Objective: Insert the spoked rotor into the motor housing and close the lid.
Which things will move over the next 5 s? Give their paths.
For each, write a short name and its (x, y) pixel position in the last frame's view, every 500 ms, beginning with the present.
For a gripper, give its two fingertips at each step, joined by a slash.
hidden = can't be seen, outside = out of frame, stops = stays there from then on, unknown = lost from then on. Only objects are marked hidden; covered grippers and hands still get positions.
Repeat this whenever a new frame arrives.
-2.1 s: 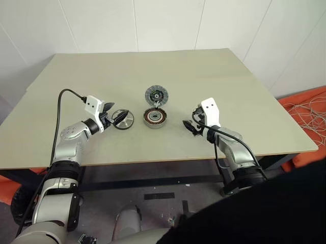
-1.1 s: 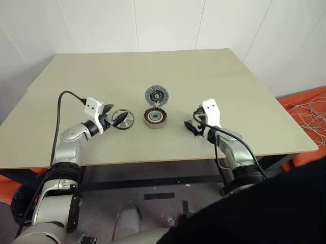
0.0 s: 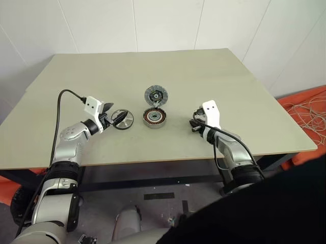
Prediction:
right gripper: (190, 121)/(192, 119) (159, 111)/(161, 109) (143, 114)/(145, 112) (149, 116)/(152, 113) (150, 115)/(155, 111) (150, 116)/(160, 106) (151, 117)/(161, 108) (153, 118)/(162, 109) (154, 117)/(161, 109) (155, 114)/(160, 109) (155, 111)/(157, 109)

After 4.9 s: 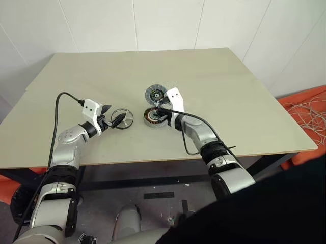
right gripper: (156, 111)/(158, 109) (153, 110)/(155, 107) (156, 110)/(158, 107) (152, 112)/(154, 110) (151, 108)/(153, 106) (150, 112)/(152, 110) (148, 112)/(150, 110) (146, 110)/(148, 108) (144, 108)/(146, 106) (146, 110)/(148, 108) (149, 108)/(151, 106)

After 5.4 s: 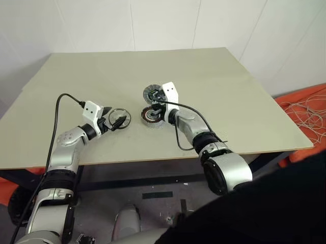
spoked metal rotor: (120, 119) (120, 119) (120, 119) (120, 119) (121, 118) (122, 118) (123, 115) (136, 104) (158, 105) (154, 111) (154, 114)
left gripper: (112, 107)/(127, 116) (111, 112)/(122, 118) (110, 117)/(116, 121) (108, 123)/(111, 125) (118, 116)/(120, 117) (120, 115)/(122, 117) (122, 116)/(123, 119) (133, 105)/(134, 108) (154, 106)/(156, 109) (152, 109)/(154, 112) (152, 107)/(153, 111)
right gripper: (151, 106)/(153, 104) (156, 92)/(157, 90) (167, 87)/(168, 86) (178, 83)/(179, 81) (177, 82)/(179, 80) (178, 81)/(180, 80) (180, 81)/(181, 80) (187, 83)/(188, 81) stops

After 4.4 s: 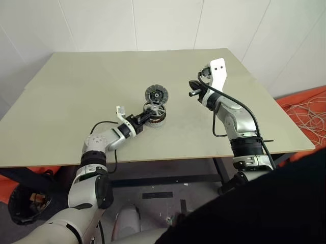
left gripper: (152, 109)/(154, 112) (152, 107)/(153, 112) (137, 111)/(136, 117) (124, 111)/(123, 115) (125, 111)/(125, 114) (127, 113)/(127, 115) (128, 115)/(128, 118) (128, 116)/(127, 119) (128, 115)/(127, 118) stops
right gripper: (189, 82)/(191, 80) (189, 82)/(190, 80) (186, 82)/(188, 81) (169, 99)/(171, 98) (156, 110)/(158, 108) (150, 108)/(152, 106) (143, 111)/(145, 109) (149, 103)/(151, 101) (150, 110)/(152, 108) (159, 100)/(161, 98) (173, 109)/(179, 105)

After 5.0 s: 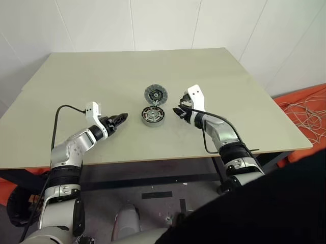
round grey motor lid: (156, 95) (156, 95) (156, 95) (157, 95) (157, 95) (156, 95) (154, 95) (157, 95) (159, 97) (161, 98) (162, 101)
left gripper: (128, 113)/(127, 116) (127, 113)/(126, 117) (127, 115)/(126, 118) (127, 115)/(126, 118) (127, 117)/(126, 120) (129, 118)/(128, 121) stops
right gripper: (173, 109)/(179, 105) (161, 109)/(172, 102) (163, 107)/(171, 98) (167, 116)/(173, 105) (159, 128)/(163, 113) (158, 131)/(160, 115) (157, 130)/(159, 114) (155, 127)/(156, 117) (154, 125)/(155, 118) (148, 124)/(150, 117) (141, 123)/(143, 117)

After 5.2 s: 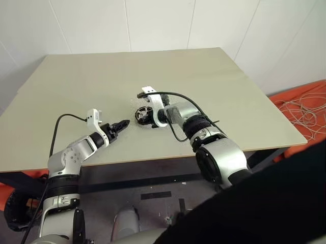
round grey motor lid: (161, 103) (166, 104) (164, 104) (164, 104) (165, 104) (165, 105) (157, 105) (149, 113) stops
left gripper: (130, 120)/(129, 123) (130, 121)/(129, 124) (131, 121)/(130, 124) (131, 119)/(131, 123) (130, 116)/(129, 119) (129, 113)/(128, 117) (127, 112)/(126, 116) (126, 112)/(125, 116) (127, 113)/(126, 116) stops
right gripper: (138, 122)/(140, 117) (140, 118)/(141, 114) (127, 115)/(128, 112) (134, 98)/(135, 96) (157, 98)/(158, 96) (169, 101)/(170, 99) (159, 106)/(161, 104) (153, 115)/(155, 112) (149, 114)/(157, 107) (145, 113)/(158, 103) (142, 114)/(155, 104)

